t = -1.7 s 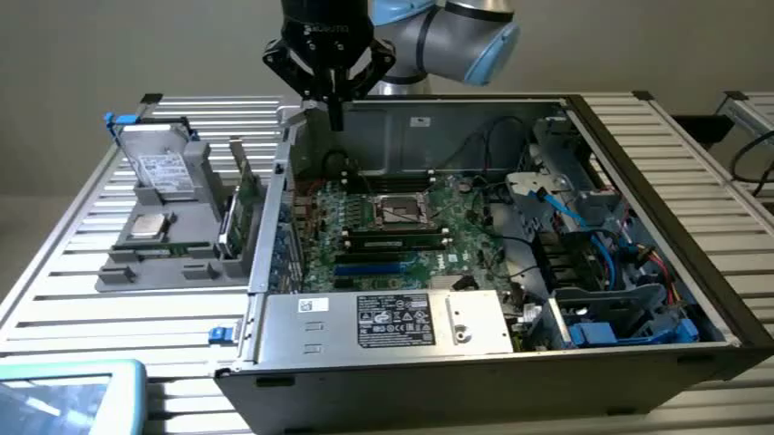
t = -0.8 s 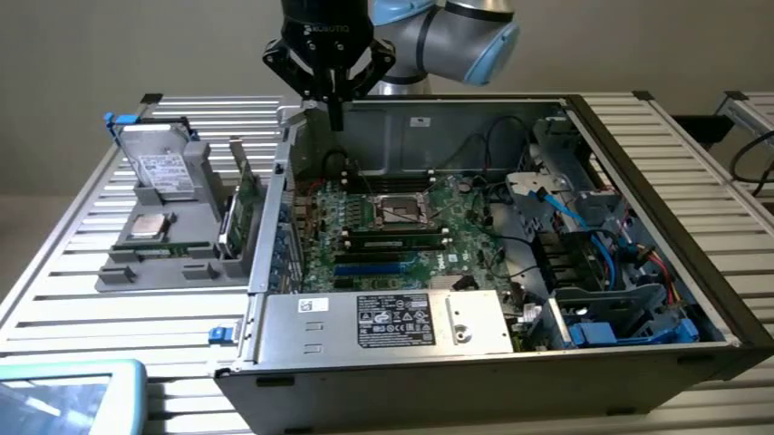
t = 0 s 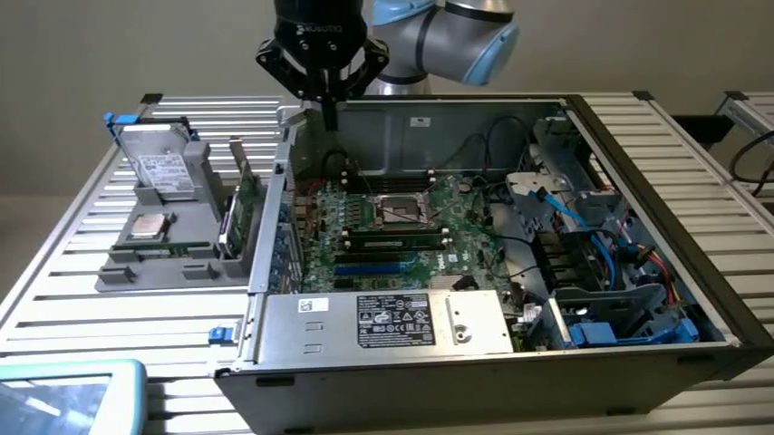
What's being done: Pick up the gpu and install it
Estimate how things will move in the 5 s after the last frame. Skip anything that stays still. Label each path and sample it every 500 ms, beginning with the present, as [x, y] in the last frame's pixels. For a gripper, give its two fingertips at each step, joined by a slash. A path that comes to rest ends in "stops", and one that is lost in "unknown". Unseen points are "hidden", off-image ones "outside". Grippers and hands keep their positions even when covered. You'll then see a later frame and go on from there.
gripper: [332, 124]/[332, 124] [312, 125]/[311, 125] [292, 126]/[291, 126] [276, 126]/[276, 126] [261, 127]/[261, 127] [243, 128]/[243, 128] [222, 129]/[222, 129] [206, 130]/[205, 130] [193, 131]/[193, 131] stops

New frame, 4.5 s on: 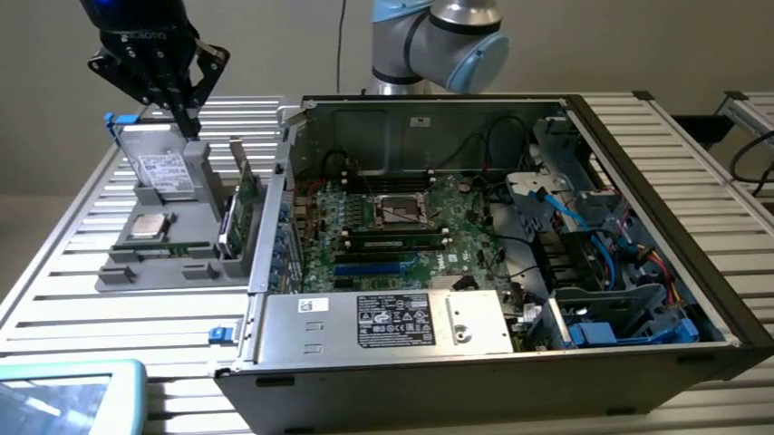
gripper: [192, 131]/[191, 131] [192, 131]/[191, 131] [193, 131]/[191, 131] [201, 131]/[182, 131] [203, 134]/[179, 134] [202, 137]/[178, 137] [201, 136]/[177, 136] [203, 142]/[179, 142] [205, 149]/[182, 148] [211, 154]/[182, 154] [214, 158]/[185, 158]

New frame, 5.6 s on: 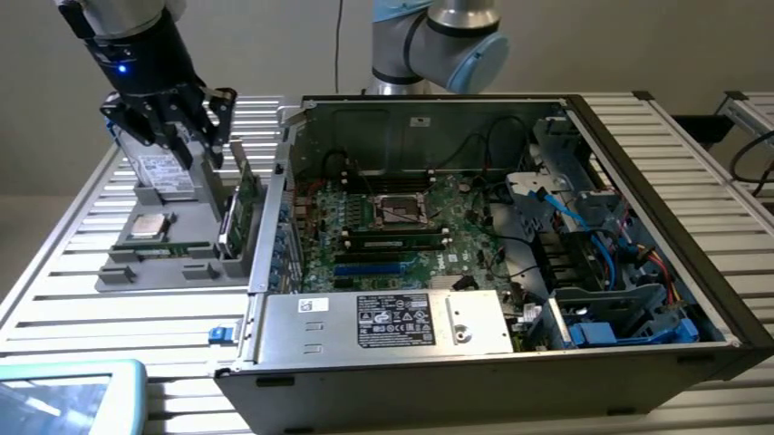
gripper: [217, 162]/[189, 163] [218, 167]/[189, 169] [219, 172]/[191, 174] [221, 177]/[193, 178] [223, 179]/[196, 180] [225, 183]/[198, 185] [228, 188]/[201, 190] [233, 192]/[200, 194] [236, 195]/[203, 198] [237, 200]/[205, 202] [238, 201]/[206, 204]

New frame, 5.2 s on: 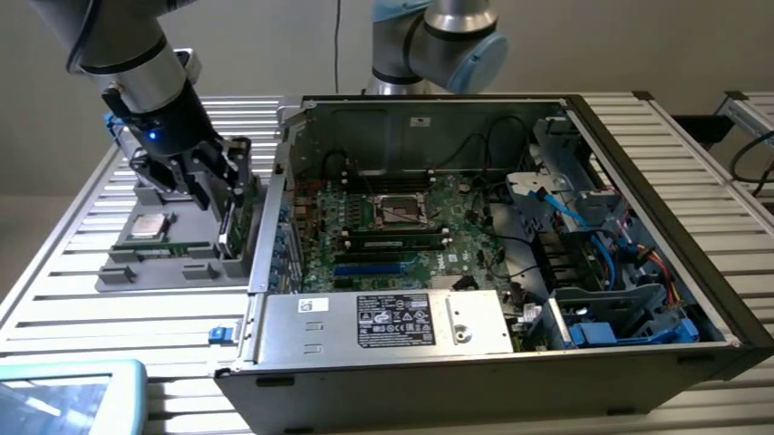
gripper: [238, 201]/[206, 204] [240, 201]/[209, 204] [242, 205]/[211, 208] [243, 209]/[213, 212] [246, 211]/[216, 214] stops

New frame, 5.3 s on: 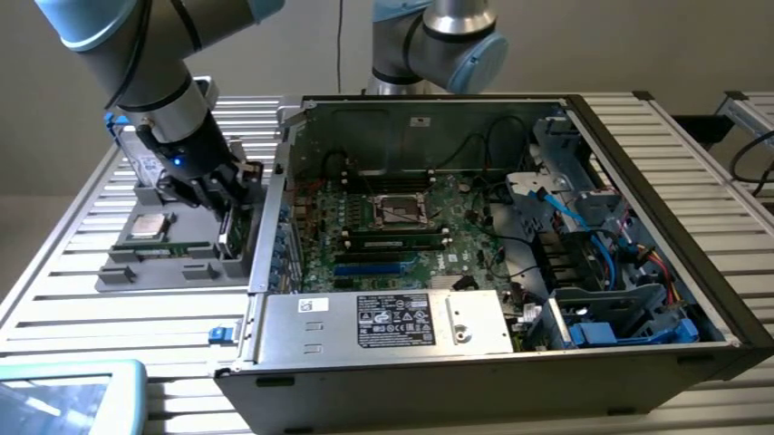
green graphics card: [239, 209] [239, 209] [238, 209] [235, 205] [230, 197] [226, 185] [222, 172] [218, 159] [214, 146] [210, 133] [215, 121]
gripper: [248, 214]/[224, 216] [242, 215]/[230, 216] [241, 215]/[229, 216] [239, 208]/[226, 209] [235, 197]/[222, 198] [231, 185]/[218, 186] [226, 172]/[213, 173] [221, 159]/[207, 160] [217, 145]/[203, 146] [216, 129]/[201, 130] [219, 113]/[204, 114]

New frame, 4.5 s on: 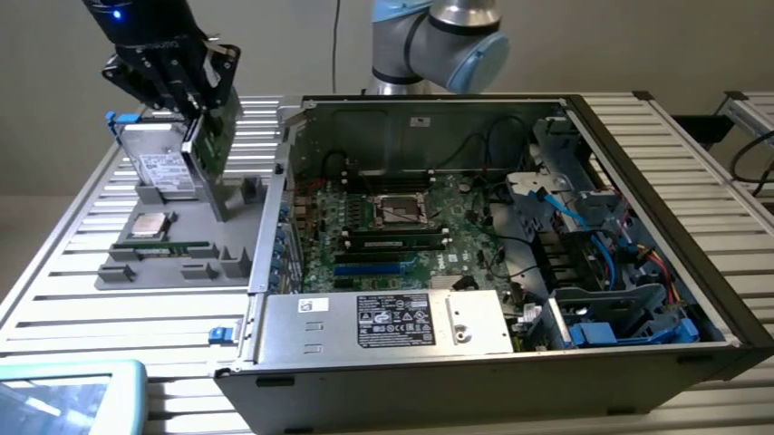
green graphics card: [210, 133] [215, 121] [219, 110] [226, 101] [238, 96] [253, 95] [270, 96] [288, 96] [307, 98] [326, 101] [345, 104]
gripper: [216, 129]/[201, 130] [219, 113]/[204, 114] [222, 100]/[206, 101] [226, 93]/[210, 94] [241, 87]/[225, 88] [260, 84]/[243, 84] [278, 85]/[261, 85] [297, 86]/[280, 86] [316, 87]/[299, 87] [335, 88]/[318, 88] [354, 92]/[337, 92]

